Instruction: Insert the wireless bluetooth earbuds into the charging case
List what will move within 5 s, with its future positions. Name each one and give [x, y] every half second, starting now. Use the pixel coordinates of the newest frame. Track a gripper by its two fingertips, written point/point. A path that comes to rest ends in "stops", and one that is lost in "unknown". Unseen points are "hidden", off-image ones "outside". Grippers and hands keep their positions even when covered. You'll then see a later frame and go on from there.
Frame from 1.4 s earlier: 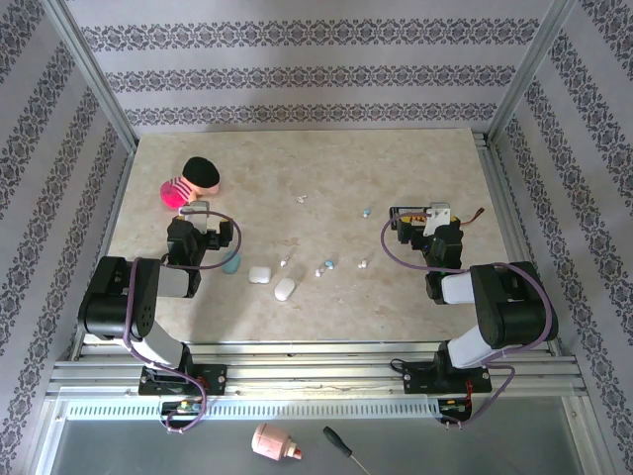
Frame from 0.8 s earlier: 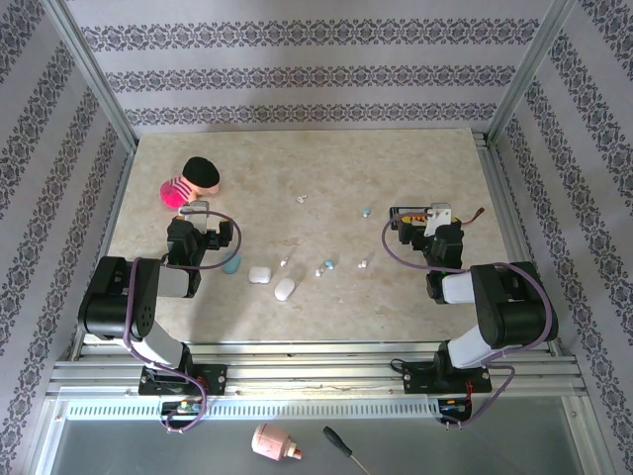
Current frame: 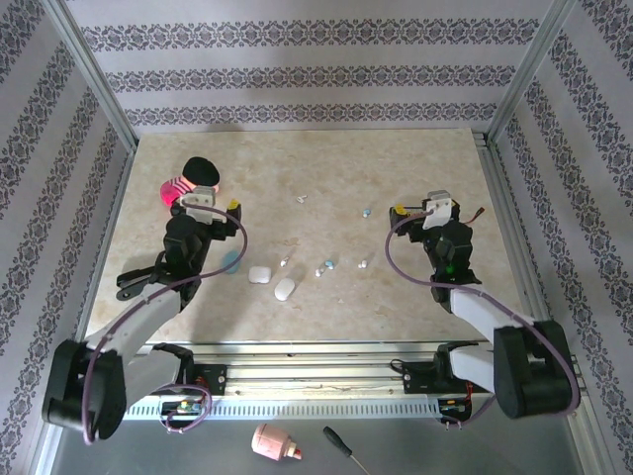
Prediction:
white oval charging case: [285, 289] hidden hidden hidden hidden hidden [314, 279] [315, 279] [319, 274] [332, 258] [333, 252]
robot's left gripper: [193, 197]/[231, 201] [244, 234]/[278, 251] [260, 272]/[290, 287] [266, 286]/[288, 296] [271, 288]/[289, 296] [280, 287]/[290, 292] [299, 281]/[307, 289] [312, 278]/[319, 287] [311, 270]/[324, 288] [313, 246]/[330, 275] [328, 239]/[338, 261]
robot's right gripper: [400, 204]/[436, 199] [351, 241]/[379, 222] [345, 253]/[372, 235] [345, 259]/[372, 241] [346, 261]/[372, 243] [344, 256]/[369, 245] [333, 258]/[350, 262] [320, 271]/[327, 278] [322, 270]/[323, 272] [336, 245]/[336, 247] [340, 240]/[340, 243]

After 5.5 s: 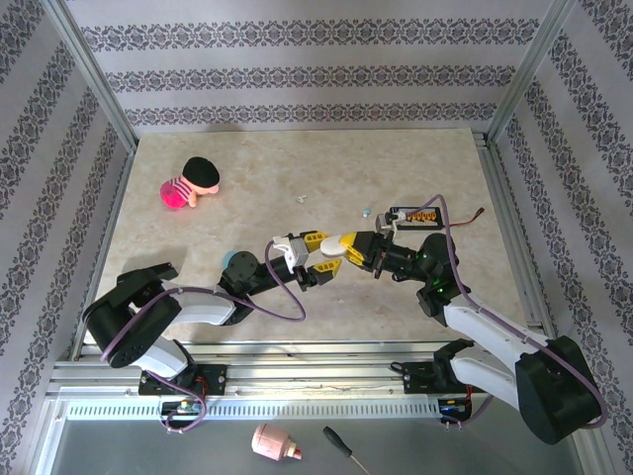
white oval charging case: [334, 246] [335, 246] [335, 246] [335, 246] [336, 246] [334, 250] [331, 254] [328, 258] stops
robot's left gripper: [332, 239]/[340, 259] [334, 242]/[339, 255] [334, 241]/[340, 257] [334, 241]/[341, 257] [335, 243]/[340, 255] [331, 248]/[336, 259] [324, 254]/[328, 264] [326, 259]/[328, 269] stops
robot's right gripper: [341, 241]/[341, 243] [343, 240]/[342, 243] [343, 240]/[342, 243] [343, 240]/[343, 243] [344, 239]/[342, 245] [350, 235]/[352, 247] [343, 254]/[359, 246] [330, 271]/[347, 252] [329, 267]/[347, 248] [328, 266]/[347, 248] [328, 259]/[348, 243]

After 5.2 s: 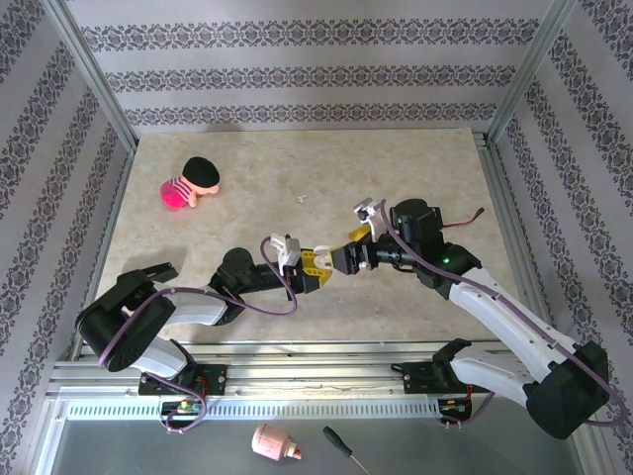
white oval charging case: [325, 258] [321, 255] [312, 250] [308, 248] stops
robot's left gripper: [327, 261]/[329, 270] [325, 261]/[328, 271] [307, 248]/[311, 258] [307, 250]/[310, 260] stops
robot's right gripper: [329, 253]/[349, 237] [332, 247]/[352, 230] [373, 220]/[395, 225] [372, 250]/[383, 254] [366, 260]/[374, 262] [361, 260]/[368, 263] [357, 258]/[363, 261] [356, 260]/[360, 261] [365, 258]/[368, 259] [381, 256]/[383, 257] [382, 257]/[385, 257]

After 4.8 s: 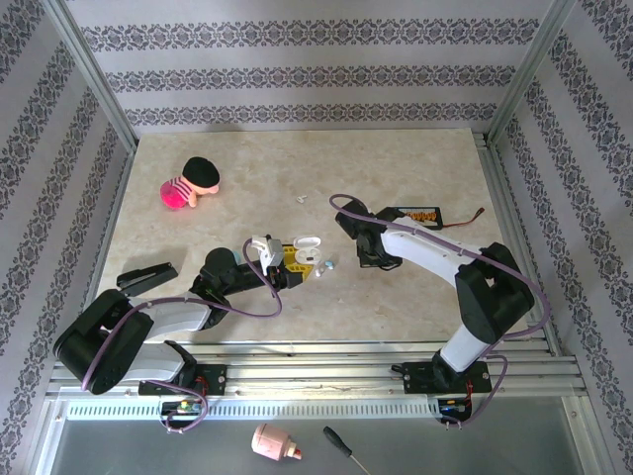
white oval charging case: [308, 251] [306, 251] [298, 242] [271, 221] [241, 207] [207, 198] [205, 198] [203, 198] [203, 198] [202, 197] [209, 196]
white earbud: hidden [365, 265] [259, 221] hidden hidden hidden hidden hidden hidden hidden hidden
robot's left gripper: [307, 254]/[310, 264] [305, 255]/[309, 264] [297, 247]/[302, 256] [269, 224]/[276, 231] [241, 214]/[250, 218] [208, 204]/[219, 205] stops
robot's right gripper: [382, 257]/[385, 257] [371, 245]/[373, 244] [351, 237]/[362, 234] [332, 242]/[351, 239] [300, 248]/[318, 245] [250, 212]/[267, 209] [238, 210]/[255, 206] [244, 210]/[254, 207] [245, 213]/[254, 210] [249, 212]/[255, 210] [266, 220]/[273, 218]

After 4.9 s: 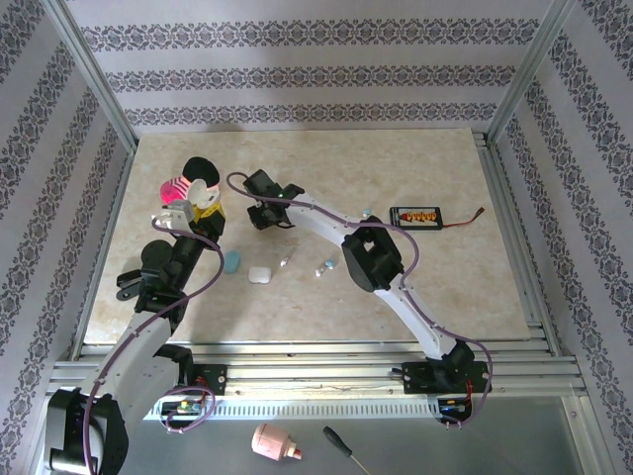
white oval charging case: [205, 195] [227, 200] [247, 205] [257, 208] [265, 212] [273, 215] [276, 217] stops
robot's left gripper: [206, 203]/[217, 204] [215, 206]/[225, 208] [252, 212]/[261, 219] [255, 214]/[264, 221] [269, 220]/[276, 228] [274, 221]/[281, 229] [276, 222]/[283, 230] stops
robot's right gripper: [260, 217]/[266, 215] [319, 234]/[326, 233] [345, 257]/[357, 256] [340, 258]/[355, 260] [345, 253]/[357, 256] [343, 252]/[352, 254] [341, 254]/[347, 256] [342, 253]/[349, 256] [349, 254]/[353, 255] [354, 255]/[358, 257] [353, 256]/[362, 257]

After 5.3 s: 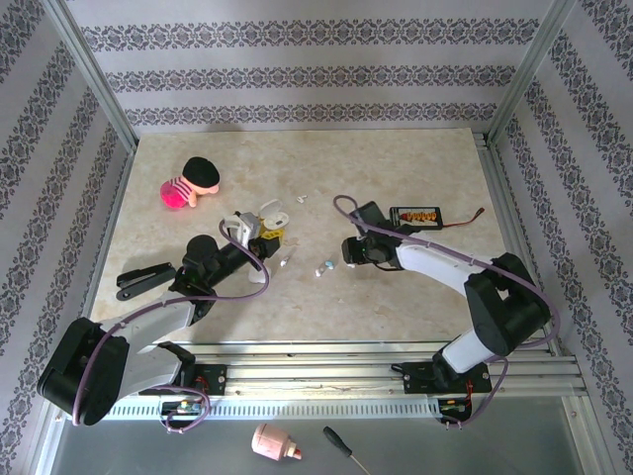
white oval charging case: [274, 217] [253, 211] [252, 211] [259, 215] [276, 227] [286, 234] [289, 236] [292, 237] [287, 231] [271, 221] [260, 217]
white earbud: [352, 264] hidden hidden hidden hidden hidden hidden [296, 239] [290, 234] [277, 223] [266, 219]
robot's left gripper: [273, 221]/[280, 228] [252, 216]/[260, 221] [251, 218]/[260, 223] [255, 220]/[263, 226] [276, 233]/[282, 240] [290, 241]/[294, 250] [292, 241]/[295, 250] [292, 240]/[295, 249] [290, 236]/[293, 245] [268, 223]/[274, 230] [257, 222]/[265, 228]
robot's right gripper: [349, 252]/[363, 250] [345, 259]/[355, 255] [347, 263]/[354, 259] [350, 262]/[354, 260] [331, 232]/[336, 231] [300, 230]/[303, 230] [298, 235]/[301, 235] [298, 236]/[302, 236] [300, 235]/[309, 233] [322, 252]/[336, 251] [305, 264]/[320, 263]

